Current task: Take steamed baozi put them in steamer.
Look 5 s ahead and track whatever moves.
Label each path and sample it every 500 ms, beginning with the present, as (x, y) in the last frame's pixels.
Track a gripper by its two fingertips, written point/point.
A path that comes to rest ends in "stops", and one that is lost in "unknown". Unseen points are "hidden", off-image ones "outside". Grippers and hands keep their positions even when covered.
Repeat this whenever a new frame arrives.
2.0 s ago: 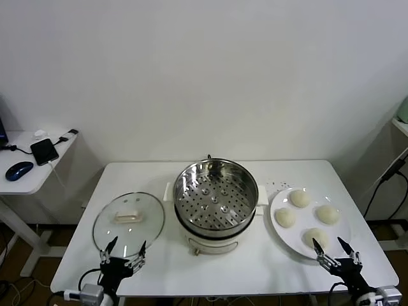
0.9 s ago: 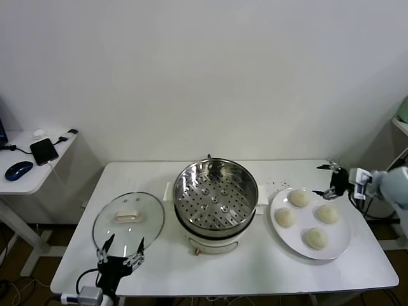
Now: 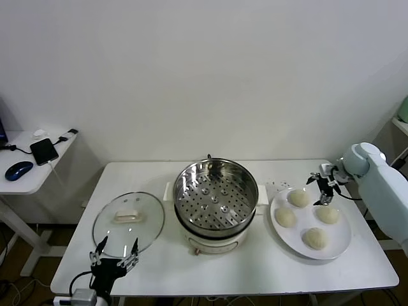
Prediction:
white baozi: (300, 198) (300, 198) (300, 198) (300, 198) (300, 198) (301, 186) (272, 157) (227, 154) (221, 162) (215, 171) (210, 179)
robot's left gripper: (106, 237)/(135, 238) (104, 236)/(133, 237) (104, 237)/(134, 238) (105, 238)/(134, 238) (106, 238)/(135, 238) (109, 233)/(138, 234) (107, 228)/(136, 230) (105, 230)/(135, 231) stops
robot's right gripper: (307, 185)/(313, 206) (302, 189)/(309, 209) (301, 190)/(307, 210) (300, 190)/(306, 210) (302, 191)/(306, 206) (297, 173)/(301, 187) (259, 147)/(266, 161) (216, 155)/(230, 166) (207, 171)/(223, 176) (206, 176)/(222, 181) (205, 176)/(227, 183)

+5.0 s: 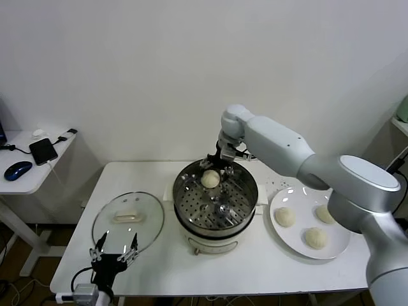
white baozi: (285, 217) (285, 217) (285, 217) (285, 217) (285, 217) (284, 217) (284, 217) (284, 213) (288, 197) (276, 173) (231, 171)
robot's left gripper: (105, 233)/(134, 233) (108, 231)/(137, 231) (110, 230)/(139, 231) (108, 232)/(137, 233) (108, 234)/(137, 235) (108, 237)/(137, 237) (109, 237)/(138, 238) (109, 237)/(138, 237) (114, 232)/(142, 233) (114, 223)/(143, 225) (114, 217)/(143, 218)
robot's right gripper: (205, 176)/(227, 183) (226, 159)/(247, 174) (281, 163)/(291, 186) (288, 191)/(296, 213) (285, 204)/(291, 225) (283, 206)/(288, 227) (284, 207)/(288, 228) (284, 211)/(287, 224) (291, 193)/(294, 206) (269, 167)/(272, 180) (225, 169)/(226, 182)

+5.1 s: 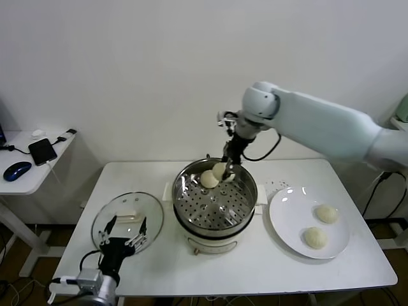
white baozi: (222, 171) (199, 188) (191, 199) stops
white baozi: (316, 238) (316, 238) (316, 238) (316, 238) (316, 238) (316, 238) (316, 238) (316, 238) (316, 238) (316, 238) (312, 228)
robot's left gripper: (114, 216)/(143, 217) (115, 212)/(144, 214) (114, 212)/(143, 213) (114, 213)/(143, 214) (115, 218)/(144, 219) (116, 226)/(144, 226) (114, 228)/(143, 229) stops
robot's right gripper: (218, 172)/(219, 185) (198, 187)/(199, 199) (193, 194)/(194, 208) (202, 180)/(206, 202) (270, 174)/(276, 197) (308, 203)/(320, 228) (312, 221)/(325, 245) (313, 222)/(322, 246) (313, 226)/(322, 249) (315, 229)/(323, 251) (315, 226)/(319, 239)

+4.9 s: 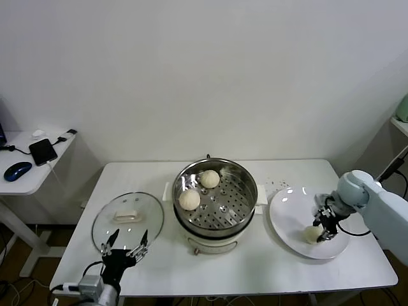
white baozi: (314, 235) (305, 200) (253, 163) (229, 187) (218, 203) (215, 213) (214, 217) stops
robot's left gripper: (117, 229)/(145, 230) (116, 224)/(144, 224) (112, 222)/(141, 222) (114, 221)/(143, 220) (112, 220)/(141, 219) (112, 219)/(141, 218) (114, 218)/(143, 218) (120, 219)/(148, 219) (121, 224)/(149, 223) (120, 227)/(147, 226) (121, 227)/(147, 227)
robot's right gripper: (315, 229)/(319, 242) (302, 192)/(306, 205) (249, 161)/(257, 173) (220, 185)/(234, 193) (212, 209)/(227, 211) (208, 217)/(228, 218) (208, 194)/(233, 204) (274, 168)/(287, 191) (316, 184)/(325, 206) (323, 197)/(332, 218) (323, 202)/(332, 222)

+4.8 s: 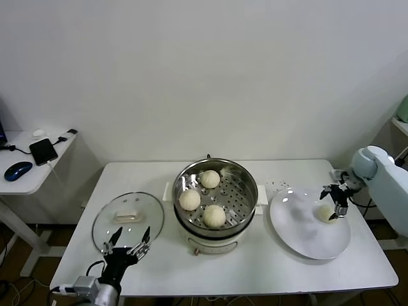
white baozi: (327, 214) (327, 214) (327, 214) (326, 212) (315, 205) (285, 196) (254, 187) (240, 186) (237, 190) stops
robot's left gripper: (120, 227)/(147, 227) (121, 228)/(148, 227) (120, 229)/(147, 227) (121, 229)/(147, 228) (121, 225)/(148, 225) (118, 220)/(145, 220) (116, 215)/(144, 216) (115, 215)/(143, 215) (117, 215)/(144, 215) (118, 216)/(146, 216) (116, 214)/(144, 212)
robot's right gripper: (323, 200)/(331, 221) (325, 203)/(333, 224) (325, 206)/(334, 226) (325, 208)/(332, 223) (326, 196)/(331, 208) (286, 169)/(290, 182) (247, 176)/(251, 190) (240, 183)/(242, 196) (238, 182)/(241, 200) (238, 172)/(240, 194) (239, 152)/(233, 174)

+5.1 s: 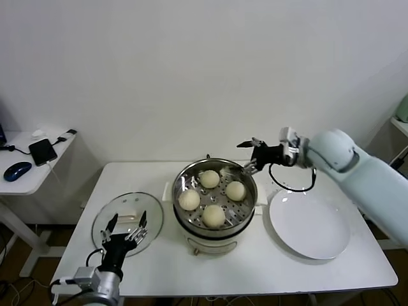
robot's left gripper: (116, 214)/(143, 211) (116, 210)/(143, 207) (104, 201)/(134, 201) (99, 197)/(118, 211) (110, 202)/(119, 218) (115, 204)/(121, 220) (116, 203)/(121, 218) (115, 199)/(120, 215) (115, 195)/(120, 210) (116, 192)/(121, 207) (121, 194)/(124, 203)
robot's right gripper: (239, 147)/(231, 169) (291, 132)/(269, 141) (317, 174)/(294, 173) (327, 187)/(304, 183) (330, 192)/(307, 187) (331, 195)/(308, 189) (331, 197)/(308, 191) (331, 199)/(308, 193) (331, 201)/(308, 195) stops

